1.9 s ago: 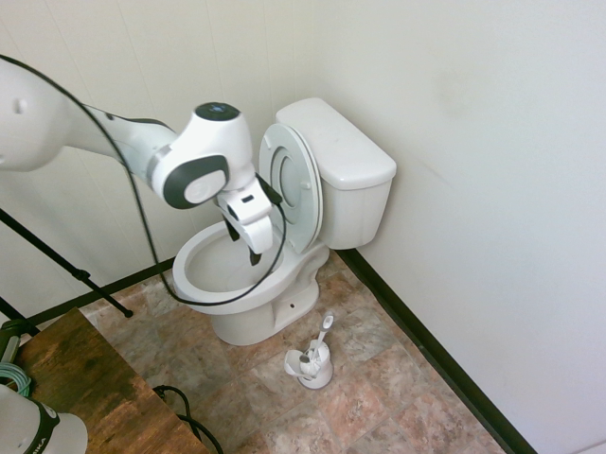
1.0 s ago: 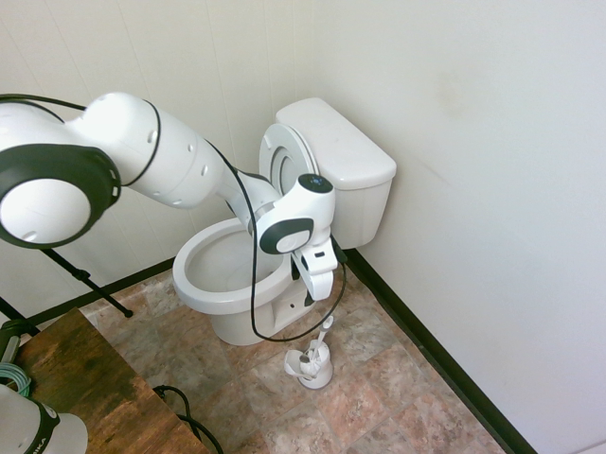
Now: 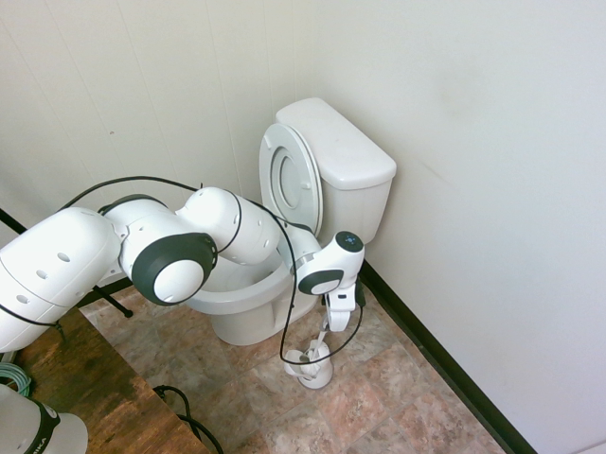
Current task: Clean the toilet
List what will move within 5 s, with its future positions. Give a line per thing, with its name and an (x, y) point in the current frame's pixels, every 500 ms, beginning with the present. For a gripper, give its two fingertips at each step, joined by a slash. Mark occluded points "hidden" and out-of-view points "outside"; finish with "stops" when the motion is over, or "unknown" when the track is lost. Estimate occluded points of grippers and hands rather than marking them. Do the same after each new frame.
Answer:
white toilet brush: (315, 347) (315, 347) (315, 347) (315, 347) (312, 353) (304, 358) (296, 358) (278, 325) (239, 280) (231, 264) (234, 239)
robot gripper: (325, 308)/(331, 329) (327, 313)/(335, 333) (327, 319)/(333, 332) (327, 325)/(331, 331) (316, 340)/(319, 344) (300, 345)/(303, 350) (283, 347)/(286, 352) (260, 309)/(264, 314) (215, 247)/(218, 252) (209, 231)/(213, 235) (212, 207)/(216, 211)

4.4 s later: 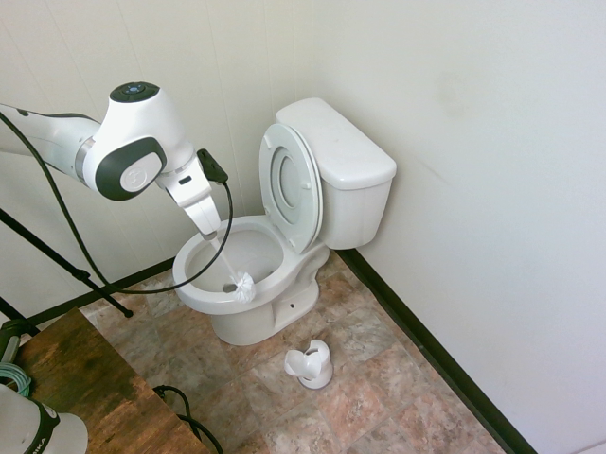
white toilet brush: (231, 269) (233, 244) (236, 219) (241, 228) (247, 237) (250, 246) (246, 254) (241, 263) (240, 261) (242, 249) (242, 238)
robot gripper: (208, 236)/(212, 240) (212, 211)/(215, 216) (215, 187)/(219, 191) (222, 195)/(225, 199) (228, 203)/(232, 207) (230, 213)/(234, 217) (223, 228)/(226, 233) (215, 244)/(219, 248) (214, 242)/(217, 247) (218, 226)/(222, 230) (222, 211)/(225, 214)

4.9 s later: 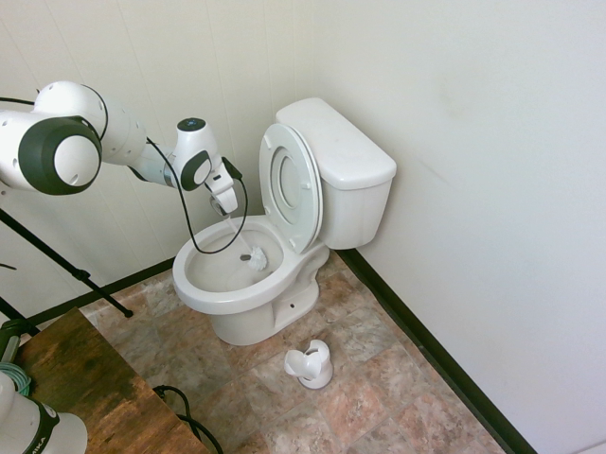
white toilet brush: (243, 239) (234, 226) (248, 229) (274, 275) (287, 307) (294, 332) (300, 341) (308, 346) (311, 348) stops
robot gripper: (223, 212)/(226, 216) (216, 203)/(220, 207) (223, 200)/(227, 203) (250, 241)/(254, 246) (270, 272)/(273, 276) (285, 298)/(287, 302) (296, 312)/(299, 317) (310, 321)/(312, 325) (317, 322)/(321, 330) (321, 318)/(326, 331) (324, 315)/(331, 332)

